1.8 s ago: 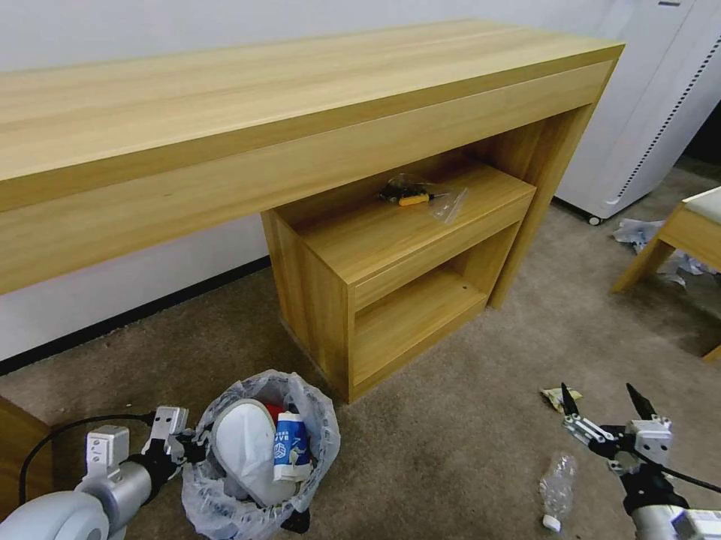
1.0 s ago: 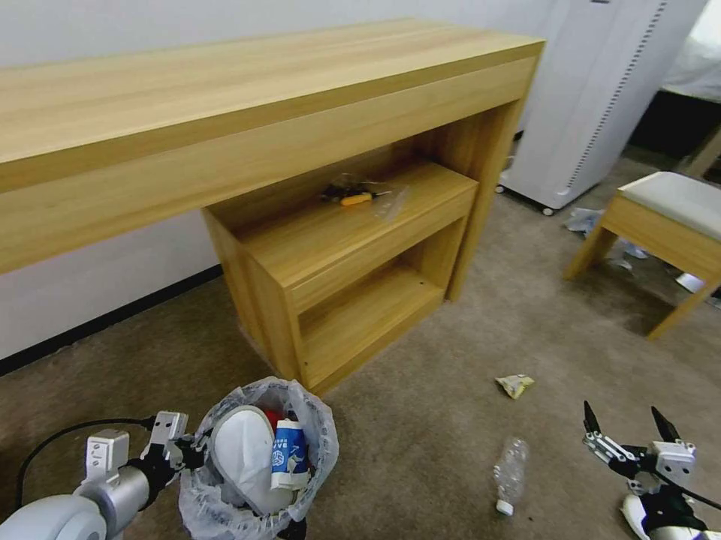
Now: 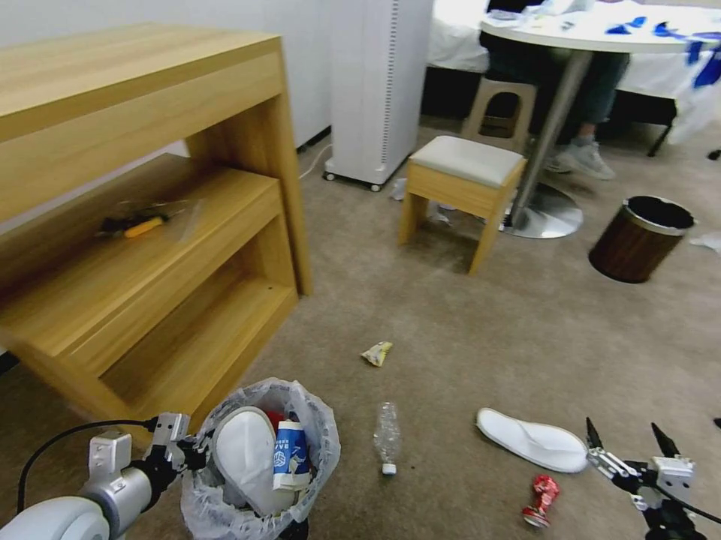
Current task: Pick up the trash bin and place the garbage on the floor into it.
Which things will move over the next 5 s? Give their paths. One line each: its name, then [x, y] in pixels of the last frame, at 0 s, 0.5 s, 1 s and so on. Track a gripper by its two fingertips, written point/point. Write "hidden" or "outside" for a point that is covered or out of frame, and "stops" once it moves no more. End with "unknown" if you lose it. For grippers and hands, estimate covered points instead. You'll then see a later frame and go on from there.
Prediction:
clear plastic bottle: [388, 438] [384, 436] [384, 436] [384, 436] [384, 436] [381, 437] [383, 431] [394, 416] [351, 408] [295, 403] [252, 416]
robot's right gripper: [657, 427]/[591, 421] [569, 385]/[520, 396] [462, 379]/[428, 394] [408, 403]/[374, 412] [402, 423]/[368, 428] [395, 437]/[369, 436] [387, 431]/[379, 430] [395, 417]/[395, 417] [414, 351]/[413, 351] [344, 319]/[344, 319] [251, 422]/[251, 422]

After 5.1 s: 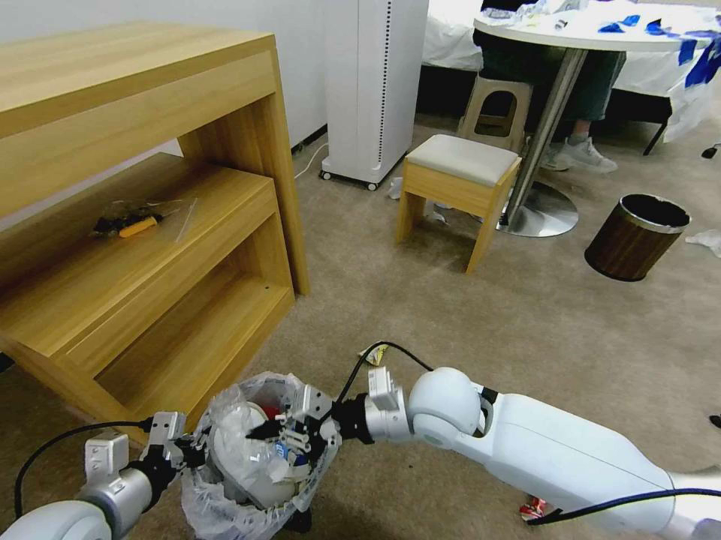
clear plastic bottle: [255, 434] [260, 440] [260, 436] [287, 441] [294, 439] [293, 441] [293, 445] [294, 452] [294, 453] [297, 452] [299, 450]
robot's right gripper: [251, 437]/[250, 438] [263, 429]/[260, 439] [271, 400]/[257, 442] [282, 374]/[258, 430] [329, 333]/[297, 380] [454, 332]/[417, 360] [556, 384]/[513, 404] [624, 449]/[577, 450] [623, 470]/[585, 447] [570, 483]/[534, 460] [599, 504]/[555, 480]

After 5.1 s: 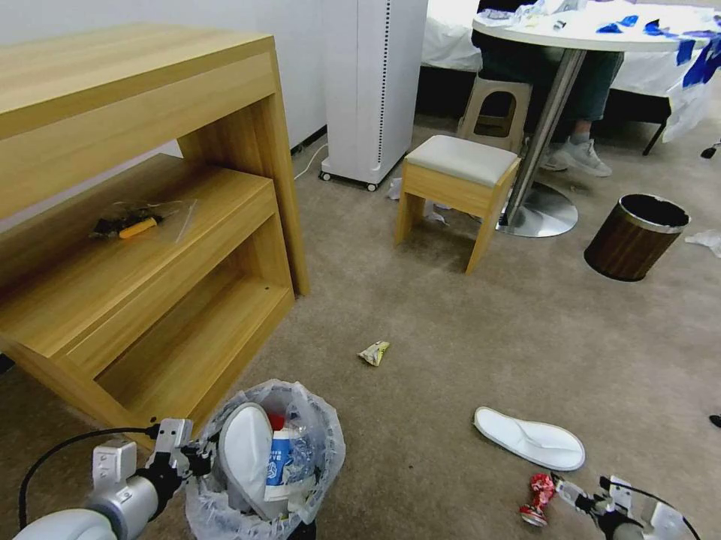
clear plastic bottle: [300, 450] [297, 451] [300, 450] [304, 449] [305, 450] [308, 449] [307, 450] [305, 449] [306, 450] [308, 448] [313, 444]
crushed red can: [539, 499] [539, 499] [539, 499] [539, 498] [537, 498] [537, 498] [537, 498] [537, 498] [534, 494] [547, 462] [499, 375]
robot's right gripper: [598, 498]/[554, 475] [580, 486]/[538, 466] [588, 489]/[544, 470] [582, 485]/[539, 466] [597, 500]/[551, 481] [596, 486]/[550, 470] [574, 492]/[529, 477] [556, 503]/[517, 488] [541, 496]/[528, 491] [547, 473]/[542, 471] [522, 356]/[517, 357]

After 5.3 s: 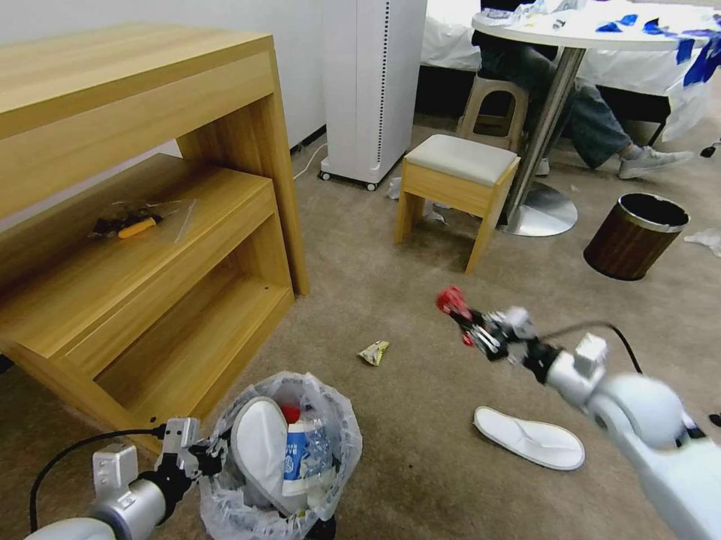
crushed red can: [460, 315] [399, 350] [338, 385] [277, 420] [284, 440] [290, 461] [291, 471] [292, 477] stops
robot's right gripper: [465, 316]/[461, 320] [345, 305]/[343, 311] [281, 399]/[278, 405] [290, 399]/[278, 422] [308, 362]/[278, 408] [407, 327]/[373, 357] [522, 370]/[484, 384] [549, 414]/[519, 434] [547, 447]/[524, 476] [573, 434]/[544, 456] [573, 433]/[542, 451]

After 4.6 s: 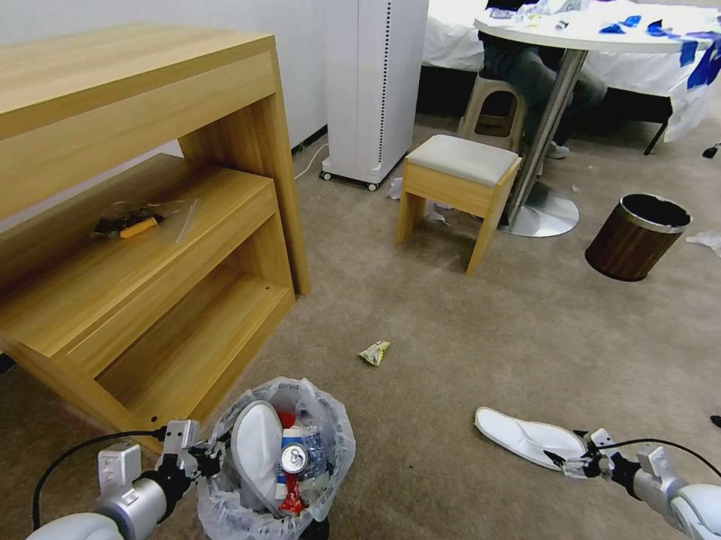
clear plastic bottle: [311, 448] [314, 448] [317, 449] [315, 448] [314, 447] [317, 443] [318, 443] [318, 439] stops
crushed red can: [293, 479] [295, 479] [297, 482] [296, 480] [295, 479] [297, 477] [299, 477] [299, 471] stops
white slipper: [531, 440] [531, 441] [530, 441] [530, 439] [530, 438] [531, 408] [507, 296] [388, 261] [259, 308] [249, 371] [252, 396]
robot's right gripper: [577, 433]/[546, 453] [570, 431]/[539, 449] [555, 430]/[526, 447] [550, 442]/[536, 449] [538, 443]/[537, 443] [542, 403]/[542, 403] [517, 308]/[517, 308] [401, 268]/[401, 268] [286, 317]/[286, 317] [267, 393]/[267, 393] [282, 397]/[282, 398]

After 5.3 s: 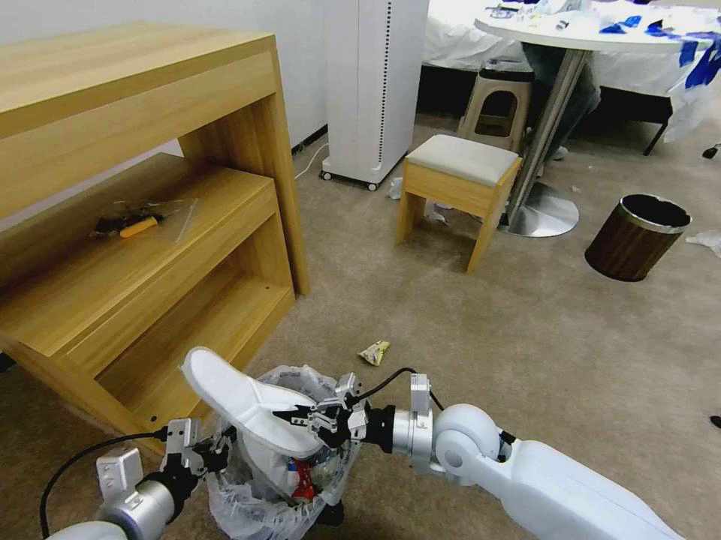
white slipper: [252, 405] [252, 407] [251, 408] [254, 416] [265, 434] [266, 436] [266, 439] stops
robot's right gripper: [278, 411]/[278, 412] [272, 413]/[272, 413] [282, 406]/[270, 423] [292, 397]/[264, 435] [295, 368]/[263, 409] [426, 314]/[388, 337] [544, 330]/[499, 341] [564, 342]/[519, 351] [558, 344]/[513, 353] [552, 348]/[508, 357] [490, 355]/[454, 375]

